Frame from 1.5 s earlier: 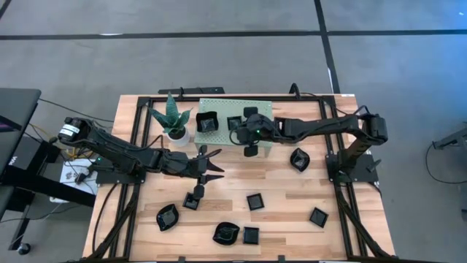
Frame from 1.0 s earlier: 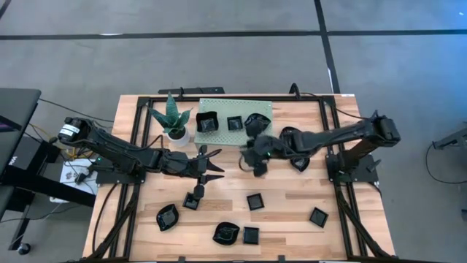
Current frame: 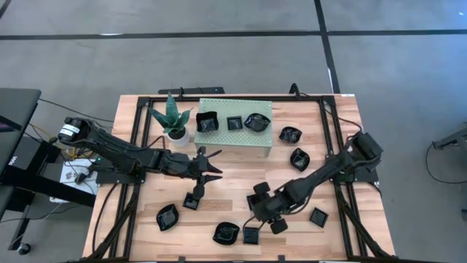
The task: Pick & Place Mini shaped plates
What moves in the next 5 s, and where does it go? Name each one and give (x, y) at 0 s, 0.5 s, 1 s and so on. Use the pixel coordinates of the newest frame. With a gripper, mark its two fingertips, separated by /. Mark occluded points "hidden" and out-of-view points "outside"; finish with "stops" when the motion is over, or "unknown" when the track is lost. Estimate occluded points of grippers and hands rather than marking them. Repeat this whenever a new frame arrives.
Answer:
small black square plate: (255, 202) (254, 200) (253, 197) (250, 191) (243, 168) (236, 147) (236, 134) (236, 122) stops
robot's right gripper: (262, 217)/(258, 208) (258, 213)/(256, 207) (256, 205)/(254, 198) (256, 201)/(255, 198) (249, 184)/(249, 184) (239, 149)/(239, 149) (251, 123)/(251, 123) (239, 127)/(239, 127) (238, 126)/(238, 126) (238, 126)/(238, 125) (236, 132)/(236, 128)

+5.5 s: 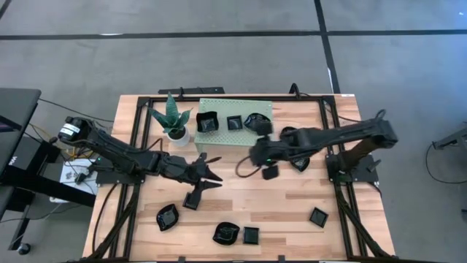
small black square plate: (191, 202) (191, 202) (191, 202) (191, 202) (191, 201) (192, 200) (201, 199) (216, 182) (231, 131) (235, 122) (235, 122)
robot's left gripper: (222, 181)/(222, 186) (228, 183)/(227, 188) (212, 203)/(212, 208) (193, 212)/(193, 217) (191, 206)/(191, 211) (192, 207)/(192, 208) (204, 207)/(204, 207) (220, 191)/(220, 191) (238, 135)/(238, 135) (234, 122)/(234, 122) (233, 122)/(233, 122)
robot's right gripper: (253, 151)/(252, 146) (269, 154)/(269, 149) (273, 148)/(274, 144) stops

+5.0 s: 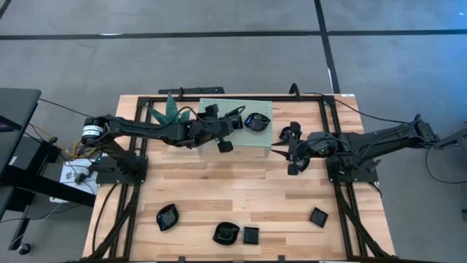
robot's left gripper: (233, 122)/(233, 122) (234, 122)/(234, 124) (242, 144)/(242, 147) (240, 185)/(240, 188) (241, 173)/(241, 177) (241, 167)/(241, 172) stops
robot's right gripper: (271, 150)/(271, 145) (271, 150)/(272, 146) (271, 150)/(272, 146) (271, 157)/(271, 152) (269, 187)/(268, 183) (305, 204)/(307, 201) (319, 215)/(321, 212) (319, 229)/(321, 226) (319, 229)/(322, 226) (314, 227)/(317, 224) (314, 228)/(316, 225)

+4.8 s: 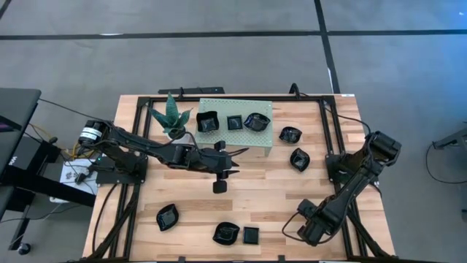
small black square plate: hidden hidden hidden hidden hidden (312, 215) (288, 185) (259, 149) (240, 125) (239, 118) (239, 116)
robot's left gripper: (239, 167)/(239, 171) (239, 166)/(239, 171) (239, 166)/(239, 171) (239, 166)/(239, 171) (239, 166)/(239, 171) (239, 165)/(239, 170) (233, 161)/(233, 166) (219, 164)/(219, 168) (212, 165)/(212, 169) stops
robot's right gripper: (315, 226)/(318, 223) (315, 228)/(317, 225) (316, 229)/(319, 226) (314, 230)/(317, 227) (314, 226)/(317, 224) (313, 225)/(313, 225) (298, 202)/(298, 202) (259, 154)/(259, 154) (240, 131)/(240, 130) (239, 123)/(239, 123) (238, 123)/(238, 123)

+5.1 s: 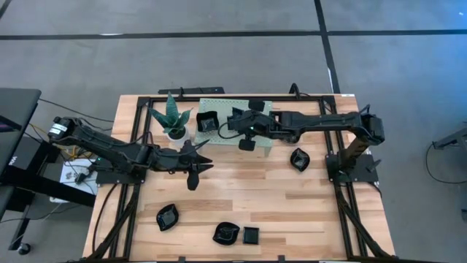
small black square plate: (239, 116) (239, 118) (235, 119) (233, 114) stops
robot's right gripper: (239, 122)/(239, 122) (240, 124)/(240, 124) (237, 128)/(237, 128) (237, 127)/(237, 127) (234, 124)/(234, 123) (232, 119)/(233, 118) (232, 117)/(233, 116) (233, 116)/(234, 116) (233, 118)/(234, 115) (229, 125)/(230, 121) (250, 149)/(250, 145)

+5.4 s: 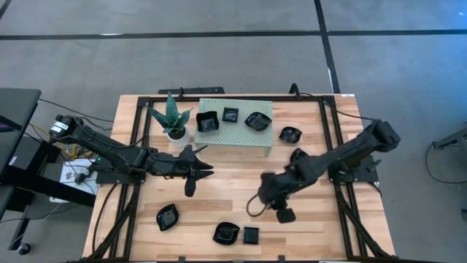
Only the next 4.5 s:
small black square plate: (251, 235) (251, 235) (250, 235) (250, 235) (251, 234) (253, 232) (252, 217) (243, 166) (233, 121) (230, 114)
robot's right gripper: (266, 207)/(265, 203) (258, 228)/(257, 224) (254, 231)/(254, 228) (253, 230)/(252, 227) (253, 230)/(252, 227) (254, 230)/(253, 228) (252, 220)/(252, 220) (239, 165)/(239, 165) (235, 116)/(235, 115) (231, 110)/(231, 109)

